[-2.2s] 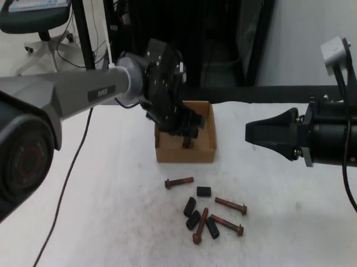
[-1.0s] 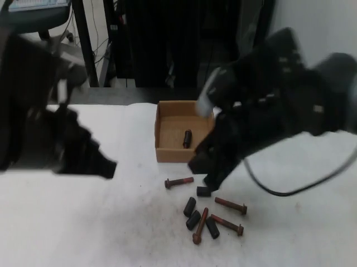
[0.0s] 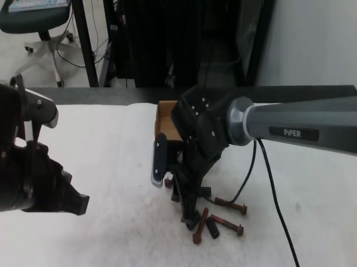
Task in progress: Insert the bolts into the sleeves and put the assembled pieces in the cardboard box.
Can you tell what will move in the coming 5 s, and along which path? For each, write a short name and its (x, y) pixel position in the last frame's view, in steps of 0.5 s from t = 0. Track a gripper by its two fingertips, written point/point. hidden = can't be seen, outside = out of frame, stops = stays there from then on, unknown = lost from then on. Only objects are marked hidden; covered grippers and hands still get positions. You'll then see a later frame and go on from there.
rusty bolt: (179, 182) (179, 180) (179, 178) (178, 178) (178, 179) (195, 135) (223, 61) (276, 41) (333, 57) (335, 72) (337, 87)
left gripper: (66, 194)/(68, 176) (66, 193)/(68, 176) (66, 193)/(69, 175) (66, 192)/(69, 175) (66, 192)/(69, 175) (82, 185)/(84, 168) (110, 173)/(110, 158) (158, 173)/(156, 160) (207, 181)/(204, 170) (205, 189)/(203, 177) (203, 198)/(202, 185)
right gripper: (178, 200)/(180, 186) (180, 194)/(181, 180) (182, 187)/(182, 175) (180, 185)/(180, 175) (176, 184)/(176, 176) (191, 137)/(192, 130) (217, 60)/(219, 53) (269, 37)/(271, 29) (323, 51)/(325, 42) (325, 65)/(327, 57) (326, 79)/(328, 71)

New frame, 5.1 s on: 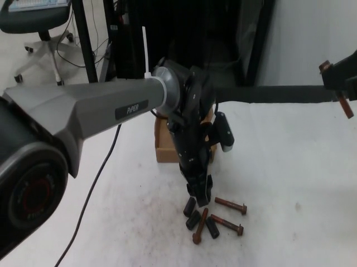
rusty bolt: (337, 90) (337, 100) (337, 100) (335, 100) (335, 100) (334, 90) (321, 57) (281, 27) (212, 67) (174, 94) (166, 93)
black sleeve: (204, 191) (204, 191) (204, 191) (204, 191) (204, 193) (209, 171) (214, 140) (195, 120) (167, 131) (158, 139) (158, 137)
left gripper: (203, 199)/(202, 186) (205, 195)/(204, 183) (204, 196)/(203, 184) (203, 200)/(202, 189) (203, 198)/(202, 190) (209, 176)/(208, 168) (215, 145)/(213, 137) (198, 126)/(193, 117) (172, 139)/(165, 128) (162, 146)/(155, 134) (161, 143)/(155, 132)
right gripper: (326, 82)/(329, 74) (326, 93)/(328, 85) (326, 93)/(328, 85) (324, 93)/(326, 85) (324, 93)/(326, 85) (323, 82)/(326, 74) (314, 47)/(317, 39) (281, 11)/(285, 4) (210, 53)/(215, 46) (169, 85)/(174, 76) (160, 84)/(166, 75)

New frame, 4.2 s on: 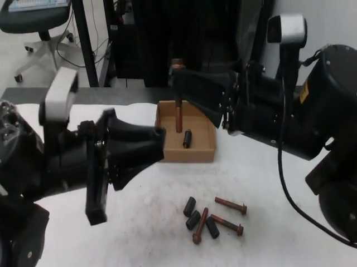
rusty bolt: (178, 95) (171, 94) (163, 93) (155, 92) (153, 88) (151, 89) (148, 92) (148, 107) (152, 111) (165, 100) (185, 97)
black sleeve: (158, 140) (158, 138) (157, 136) (157, 133) (152, 111) (150, 104) (148, 103) (148, 104) (152, 107) (166, 95) (186, 92)
left gripper: (162, 148)/(156, 136) (162, 145)/(155, 133) (161, 142)/(155, 130) (161, 139)/(155, 127) (156, 117)/(148, 105) (155, 110)/(146, 97) (153, 110)/(144, 97) (152, 111)/(143, 98) (157, 112)/(148, 100) (170, 97)/(163, 91) (190, 94)/(184, 88)
right gripper: (174, 85)/(178, 77) (165, 84)/(171, 76) (157, 84)/(163, 74) (148, 83)/(155, 72) (146, 79)/(154, 69) (143, 84)/(153, 70) (139, 97)/(155, 74) (148, 94)/(161, 73) (180, 58)/(190, 41) (232, 54)/(233, 43) (258, 79)/(261, 72)

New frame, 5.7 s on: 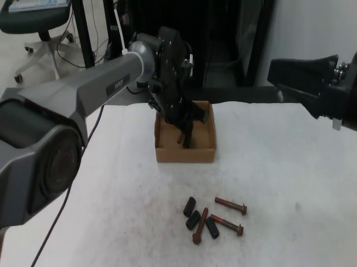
rusty bolt: (185, 131) (181, 133) (177, 135) (176, 136) (176, 136) (176, 136) (176, 136) (176, 136) hidden hidden hidden
black sleeve: (187, 127) (182, 129) (178, 131) (177, 132) (177, 132) (177, 132) (177, 132) (177, 132) hidden hidden hidden
left gripper: (192, 130)/(182, 121) (195, 117)/(186, 108) (198, 104)/(190, 95) (243, 146)/(237, 135) (237, 186)/(235, 175) (233, 194)/(232, 183) (230, 200)/(230, 189) (228, 206)/(229, 195) (230, 209)/(231, 199) (233, 211)/(234, 203) (237, 213)/(237, 207)
right gripper: (269, 75)/(272, 67) (274, 88)/(276, 81) (279, 101)/(281, 95) (299, 100)/(301, 93) (311, 111)/(312, 105) (342, 134)/(343, 127) (344, 137)/(346, 131) (347, 141)/(348, 134) outside outside outside

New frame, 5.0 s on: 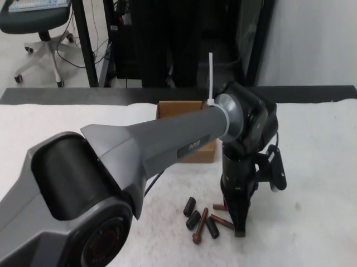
rusty bolt: (230, 209) (188, 202) (146, 195) (112, 192) (110, 203) (108, 209) (107, 212) stops
left gripper: (237, 213)/(237, 207) (194, 202)/(193, 196) (152, 191)/(150, 184) (118, 184)/(115, 178) (116, 196)/(113, 189) (114, 202)/(111, 196) (113, 206)/(110, 199) stops
right gripper: outside outside outside (227, 165)/(233, 153) (212, 212)/(222, 202) (205, 228)/(217, 220) (203, 223)/(216, 216) (206, 230)/(218, 222) (209, 233)/(219, 227) stops

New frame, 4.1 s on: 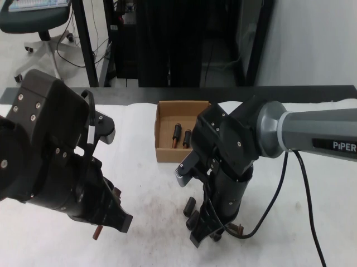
black sleeve: (214, 230) (214, 230) (214, 231) (215, 231) (215, 231) (215, 231) hidden hidden hidden (249, 176) (252, 193)
right gripper: (209, 234)/(219, 228) (210, 234)/(219, 228) (210, 234)/(219, 228) (211, 234)/(219, 229) (211, 235)/(219, 229) (211, 235)/(219, 230) (206, 224)/(214, 219) (197, 206)/(205, 201) (215, 189)/(223, 184) (245, 179)/(253, 174) (248, 196)/(256, 191)

